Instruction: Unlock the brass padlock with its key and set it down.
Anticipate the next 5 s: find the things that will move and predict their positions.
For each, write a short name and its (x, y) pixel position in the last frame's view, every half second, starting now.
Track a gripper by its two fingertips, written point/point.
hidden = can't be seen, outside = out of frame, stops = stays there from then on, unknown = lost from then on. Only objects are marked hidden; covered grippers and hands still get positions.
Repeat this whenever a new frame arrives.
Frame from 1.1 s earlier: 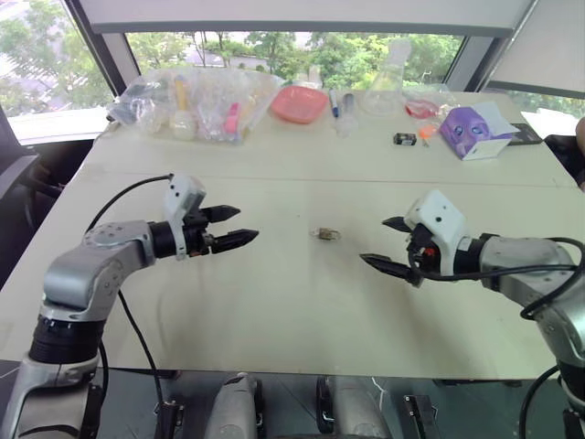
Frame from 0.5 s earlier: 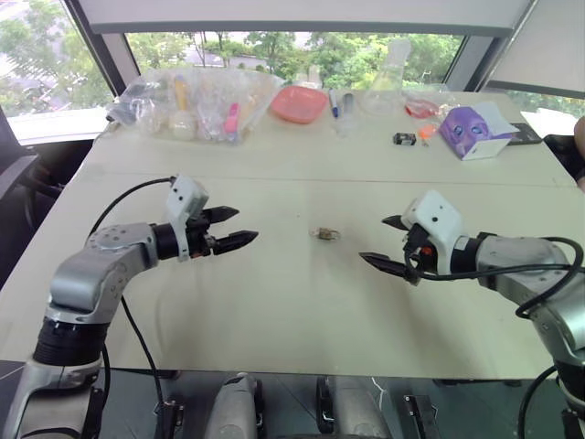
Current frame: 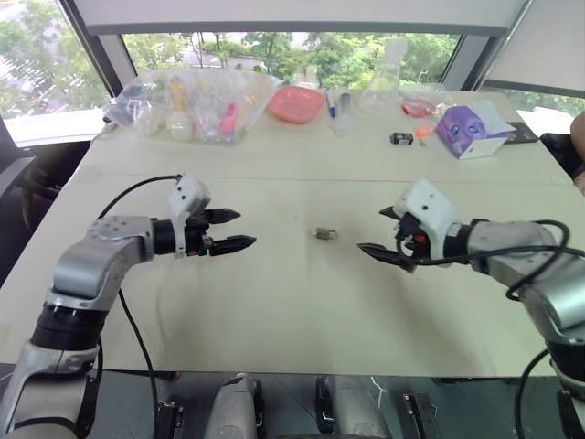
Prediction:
brass padlock: (328, 234) (328, 234) (324, 220) (320, 202) (316, 187) (317, 187) (317, 187) (315, 187) (318, 172) stops
small silver key: (314, 233) (314, 233) (310, 218) (306, 199) (302, 184) (303, 183) (304, 183) (301, 183) (304, 170) stops
left gripper: (241, 215)/(257, 240) (247, 214)/(256, 243) (264, 207)/(271, 228) (285, 193)/(289, 205) (302, 181)/(304, 187) (304, 180)/(306, 186) (306, 179)/(307, 184) (300, 177)/(299, 183) (288, 156)/(295, 166) (305, 160)/(312, 170) (310, 166)/(316, 172)
right gripper: (378, 212)/(356, 244) (335, 218)/(321, 247) (326, 207)/(316, 231) (318, 192)/(311, 210) (312, 179)/(308, 193) (313, 179)/(308, 193) (314, 179)/(309, 193) (312, 180)/(307, 194) (313, 166)/(310, 178) (312, 162)/(309, 177) (314, 161)/(311, 177)

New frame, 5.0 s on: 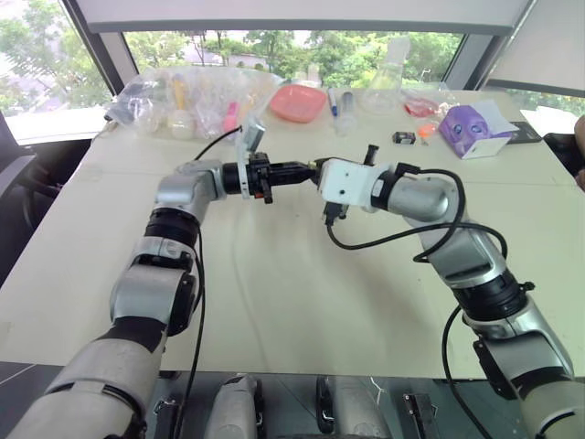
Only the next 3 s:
brass padlock: (320, 168) (311, 160) (308, 159) (308, 171) (312, 192) (316, 214) (317, 222)
small silver key: (306, 168) (296, 159) (294, 153) (292, 150) hidden hidden hidden
left gripper: (310, 166)/(316, 172) (301, 156)/(307, 162) (301, 155)/(307, 160) (304, 163)/(310, 168) (313, 181)/(319, 186) (321, 199)/(327, 203) (316, 211)/(321, 214)
right gripper: (314, 161)/(311, 177) (348, 127)/(324, 152) (346, 137)/(322, 163) (346, 159)/(324, 185) (358, 184)/(337, 210) (370, 209)/(350, 236) (375, 219)/(356, 246)

